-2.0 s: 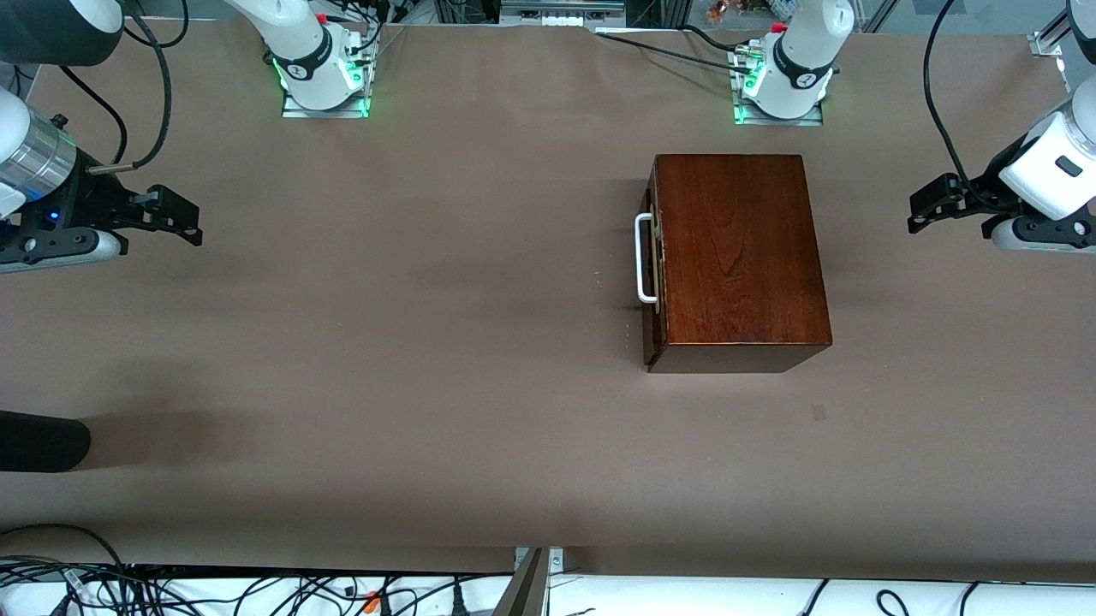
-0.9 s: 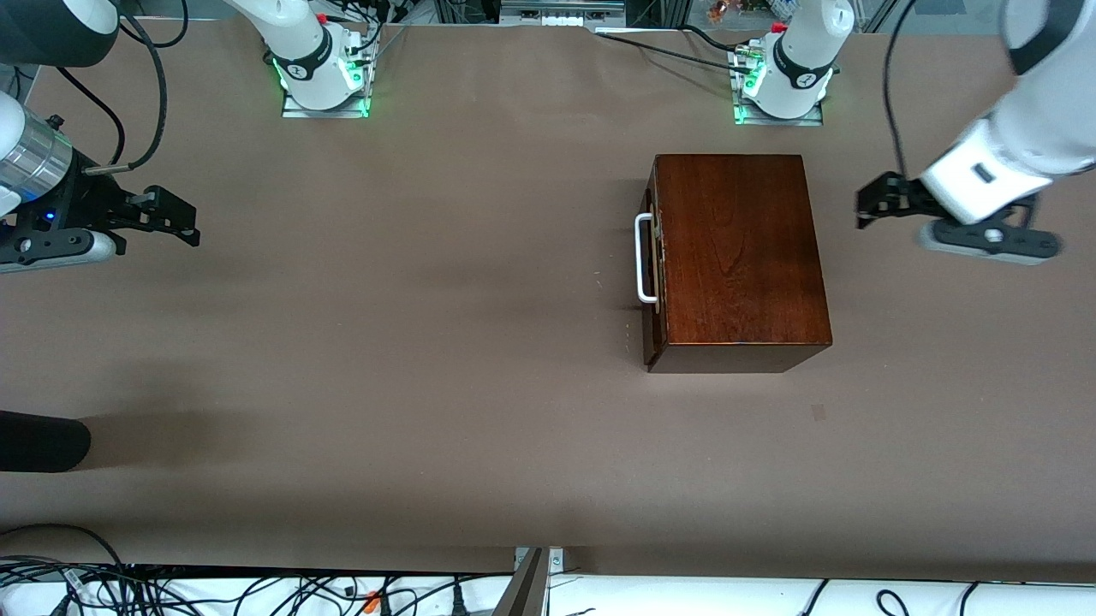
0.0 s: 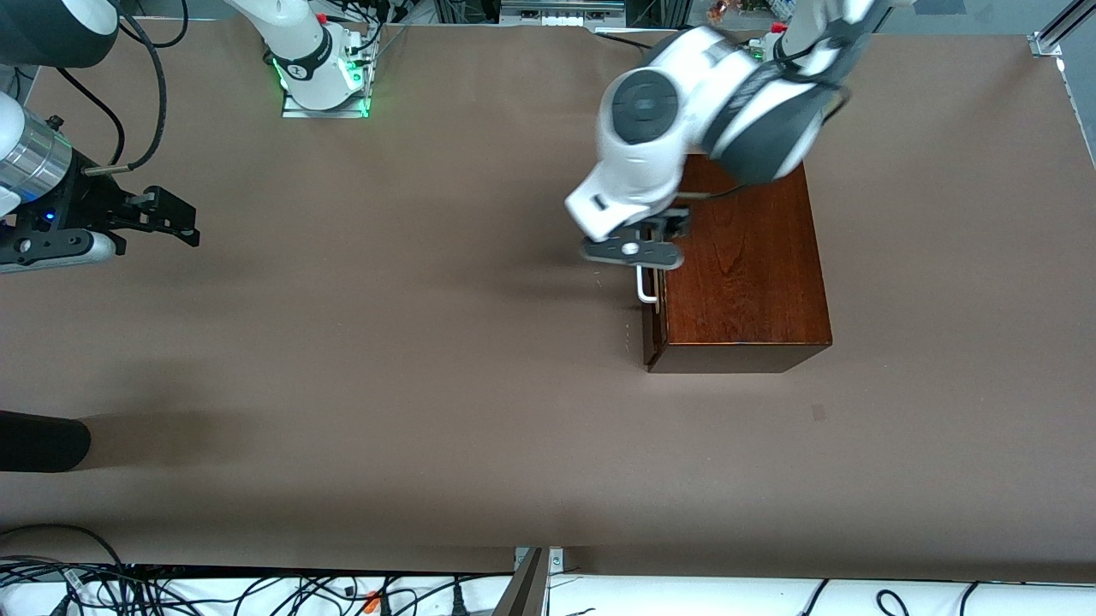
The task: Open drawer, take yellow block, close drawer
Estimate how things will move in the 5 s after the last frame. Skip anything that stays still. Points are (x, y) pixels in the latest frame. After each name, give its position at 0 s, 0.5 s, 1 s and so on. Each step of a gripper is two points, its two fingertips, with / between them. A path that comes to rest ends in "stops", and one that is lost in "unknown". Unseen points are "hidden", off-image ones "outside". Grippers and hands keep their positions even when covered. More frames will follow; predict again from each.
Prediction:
wooden drawer with white handle: (723, 258) (723, 258) (723, 258) (719, 258) (715, 258) (701, 258) (692, 258) (682, 258) (678, 258) stops
yellow block: hidden hidden hidden hidden hidden (652, 252) (647, 250) (639, 250) (635, 248) stops
robot's left gripper: (607, 229)/(663, 235) (588, 262)/(637, 262) (597, 274)/(645, 269) (599, 278)/(645, 271) (581, 278)/(628, 272) (563, 276)/(611, 271) (558, 276)/(605, 271) (548, 274)/(596, 271) stops

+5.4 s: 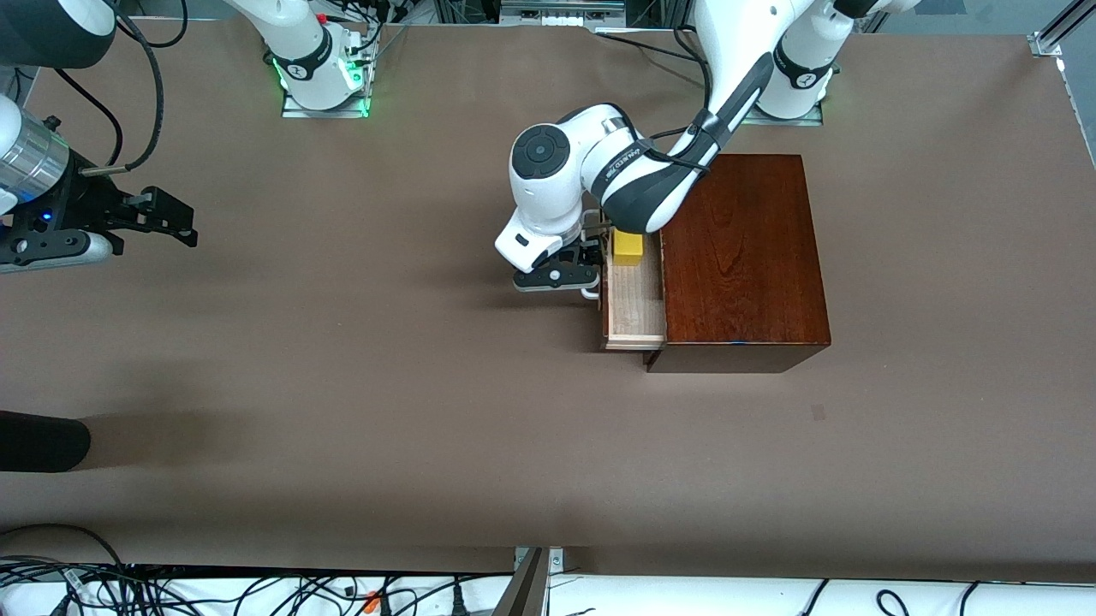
robot's left gripper: (535, 271)/(584, 268) (535, 270)/(584, 268) (524, 251)/(573, 248) (583, 240)/(640, 239) (739, 247)/(808, 254) (833, 247)/(902, 257) (888, 224)/(958, 228) stops
robot's right gripper: (125, 248)/(192, 241) (128, 248)/(194, 240) (128, 248)/(194, 240) (129, 248)/(195, 240) (164, 244)/(229, 233) (292, 233)/(348, 200) (464, 218)/(498, 171) (586, 238)/(597, 192) (599, 241)/(602, 196) (618, 256)/(619, 212) (619, 259)/(620, 217)

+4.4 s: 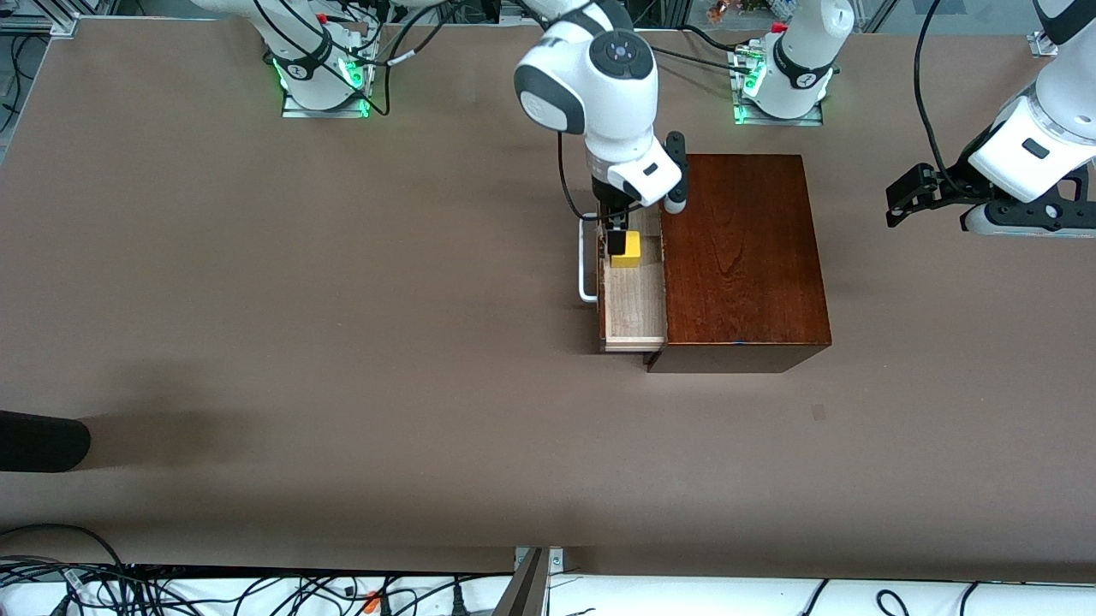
yellow block: (625, 248) (625, 248) (625, 248) (625, 248) (582, 260) (537, 273) (483, 288) (354, 322) (288, 340) (299, 340) (315, 339)
robot's left gripper: (891, 221)/(959, 223) (889, 220)/(958, 223) (889, 220)/(958, 223) (889, 220)/(957, 223) (889, 220)/(957, 223) (889, 220)/(957, 223) (889, 220)/(957, 223) (889, 220)/(957, 223) (865, 217)/(932, 222) (727, 193)/(784, 219) (605, 215)/(638, 262)
robot's right gripper: (616, 251)/(617, 207) (619, 259)/(620, 217) (619, 260)/(619, 218) (620, 263)/(620, 223) (618, 257)/(619, 233) (608, 230)/(614, 202) (443, 300)/(467, 270) (286, 332)/(316, 312) (263, 336)/(291, 326) (283, 336)/(310, 331) (305, 336)/(331, 334)

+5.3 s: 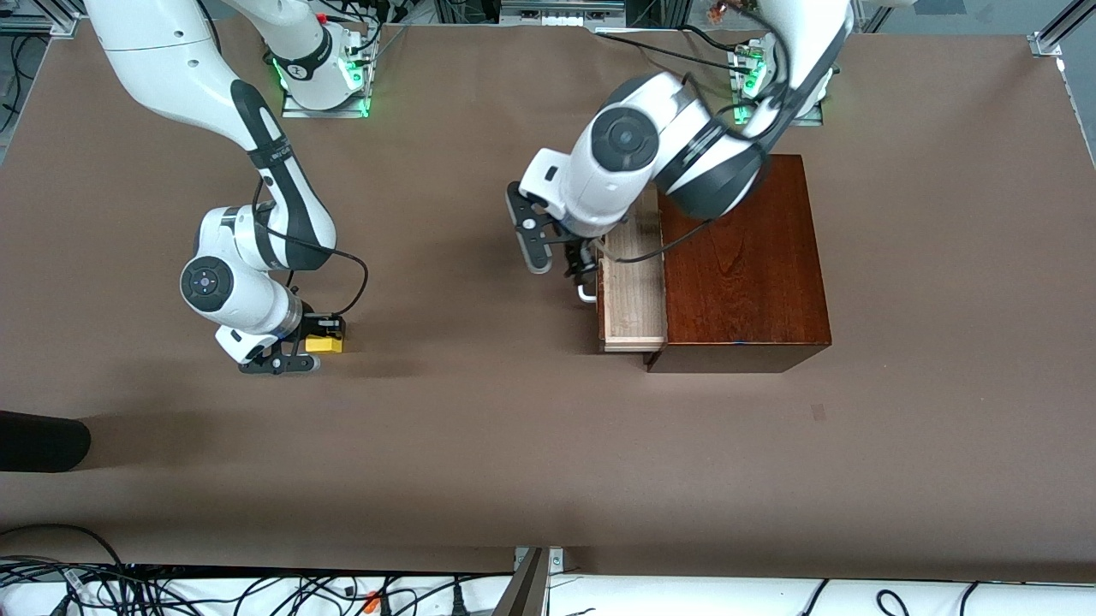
wooden drawer with white handle: (668, 258) (668, 258) (669, 258) (697, 258) (721, 258) stops
robot's left gripper: (555, 223)/(574, 272) (557, 256)/(557, 277) (574, 264)/(573, 265) (597, 263)/(597, 264) (624, 265)/(624, 266) (627, 265)/(627, 266) (629, 265)/(629, 266) (631, 267)/(631, 267) (628, 248)/(632, 280) (771, 253)/(808, 309) (852, 238)/(925, 260)
robot's right gripper: (311, 335)/(336, 334) (280, 341)/(328, 338) (202, 264)/(260, 258) (156, 217)/(221, 207) (143, 221)/(211, 213) stops

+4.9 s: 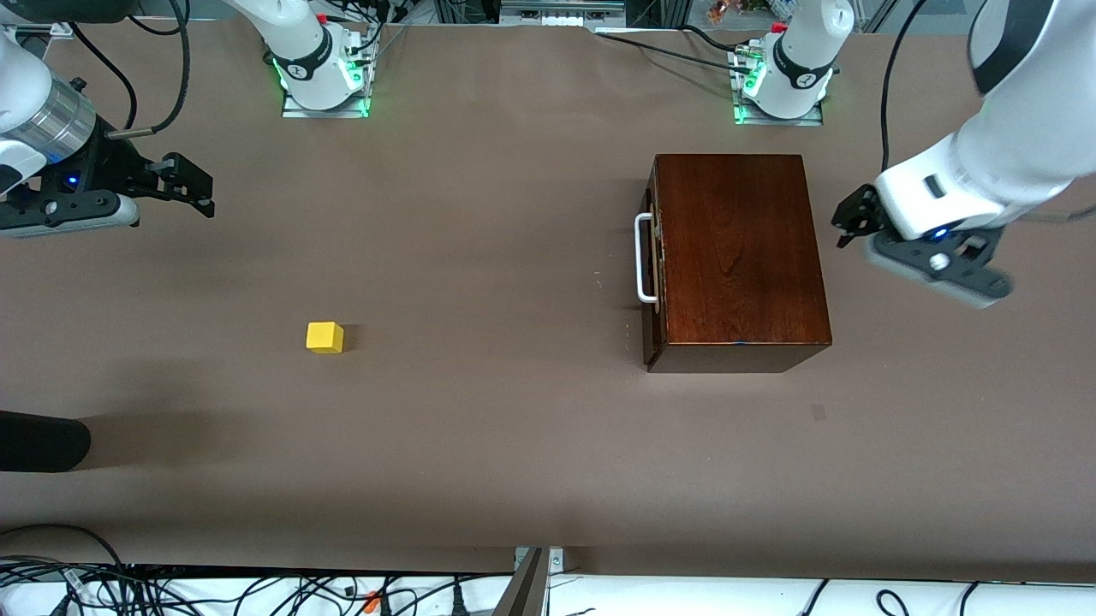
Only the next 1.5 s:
robot's left gripper: (842, 243)/(911, 273) (887, 231)/(961, 241) (880, 242)/(951, 251) (880, 247)/(950, 253)

